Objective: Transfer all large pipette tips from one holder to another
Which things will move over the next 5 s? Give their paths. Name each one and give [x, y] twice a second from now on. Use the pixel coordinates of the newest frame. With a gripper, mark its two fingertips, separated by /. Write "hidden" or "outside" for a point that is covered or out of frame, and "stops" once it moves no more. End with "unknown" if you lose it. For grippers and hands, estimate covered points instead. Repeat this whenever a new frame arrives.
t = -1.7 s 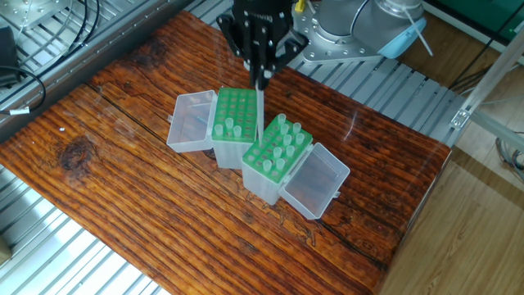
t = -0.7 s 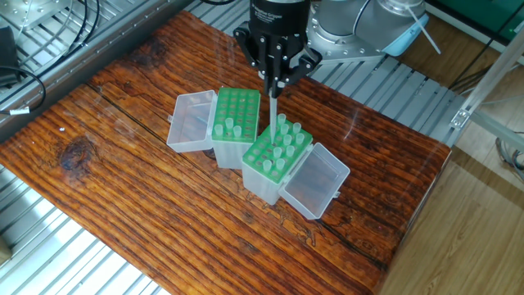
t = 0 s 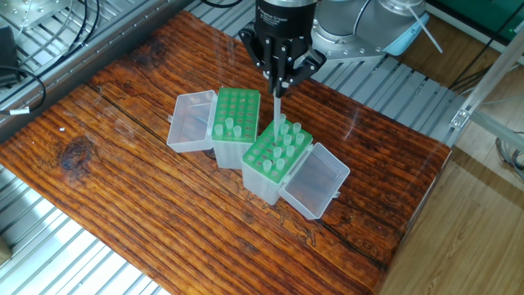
clear pipette tip: [277, 115] [275, 116] [274, 117] [273, 118] [273, 122] [273, 125] [273, 139] [273, 152] stops
gripper: [281, 88]/[279, 87] [282, 88]/[281, 88] [279, 90]/[278, 89] [277, 92]/[276, 91] [279, 95]/[277, 95] [281, 102]/[271, 97] [279, 104]/[264, 97] [259, 103]/[245, 97] [238, 115]/[225, 110] [235, 133]/[221, 130] [238, 135]/[224, 133]

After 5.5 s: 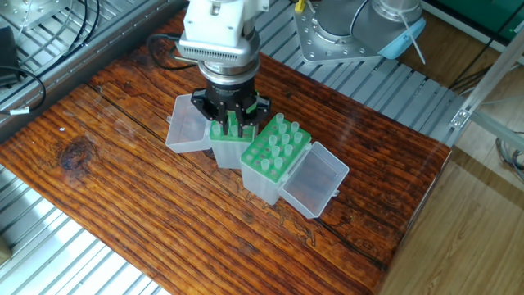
clear pipette tip: [236, 142] [236, 142] [236, 142] [236, 142] [235, 143] [235, 142] [237, 136] [241, 126] [246, 115] [251, 104] [256, 94]
clear pipette tip: [219, 140] [219, 140] [219, 140] [219, 140] [218, 140] [219, 140] [222, 140] [225, 138] [229, 136] [234, 134] [238, 134]
clear tip box with green rack: [215, 125] [215, 125] [215, 125] [215, 125] [216, 125] [217, 125] [218, 125] [221, 124] [224, 122] [227, 120] [229, 120]
gripper: [244, 132]/[229, 130] [248, 129]/[232, 127] [247, 131]/[231, 129] [244, 133]/[232, 132] [239, 134]/[234, 133] [240, 132]/[236, 131] [243, 123]/[239, 122] [246, 109]/[242, 108] [251, 95]/[247, 94] [256, 85]/[252, 84] [260, 72]/[256, 71]

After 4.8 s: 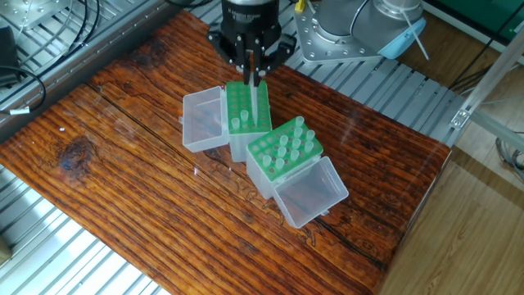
clear pipette tip: [254, 98] [260, 88] [265, 88] [262, 101] [258, 120] [260, 121] [265, 118] [267, 118] [267, 120] stops
gripper: [258, 80]/[254, 79] [263, 66]/[259, 65] [269, 64]/[264, 63] [265, 76]/[261, 75] [263, 93]/[258, 92] [265, 95]/[260, 94] [270, 92]/[266, 91] [271, 92]/[267, 91] [271, 95]/[267, 94] [272, 98]/[264, 96] [275, 99]/[263, 96]

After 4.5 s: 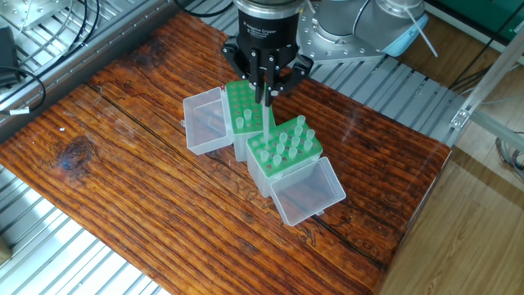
clear pipette tip: [265, 122] [267, 123] [269, 124] [268, 136] [268, 149] [268, 154] stops
gripper: [271, 98]/[265, 96] [275, 99]/[263, 96] [277, 100]/[264, 97] [277, 100]/[265, 97] [281, 101]/[265, 97] [283, 101]/[266, 97] [270, 101]/[254, 97] [238, 105]/[223, 101] [231, 114]/[216, 110] [240, 123]/[225, 119] [249, 125]/[234, 120]

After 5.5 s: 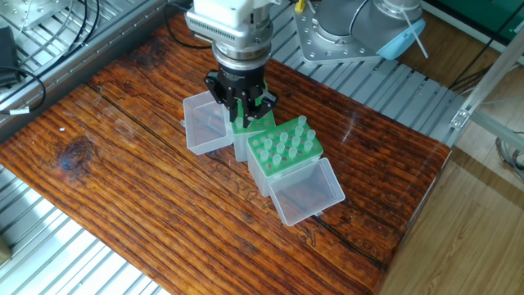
clear pipette tip: [241, 134] [241, 134] [240, 133] [240, 128] [240, 119] [240, 109] [241, 98] [253, 84] [268, 86] [278, 89] [286, 92]
gripper: [250, 124]/[236, 118] [248, 126]/[236, 122] [245, 126]/[238, 122] [244, 119]/[238, 116] [245, 110]/[239, 108] [245, 93]/[239, 90] [248, 75]/[242, 72] [261, 61]/[254, 58] [278, 60]/[271, 57] [288, 66]/[281, 64] [294, 69]/[288, 67]

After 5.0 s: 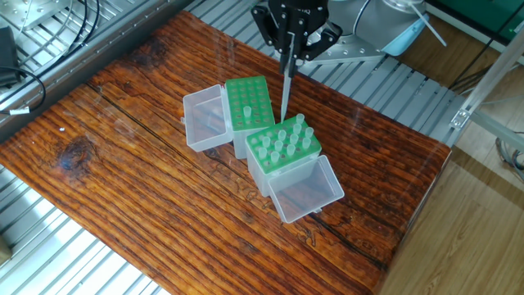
clear pipette tip: [286, 92] [287, 93] [289, 93] [291, 93] [287, 93] [282, 97] [281, 99] [281, 103] [280, 114] [278, 140] [278, 140]
gripper: [294, 69]/[288, 67] [295, 71]/[289, 68] [304, 69]/[298, 68] [302, 68]/[297, 66] [293, 70]/[287, 68] [287, 74]/[282, 72] [289, 75]/[283, 73] [288, 80]/[282, 77] [294, 88]/[277, 82] [293, 91]/[276, 85] [283, 88]/[267, 83]

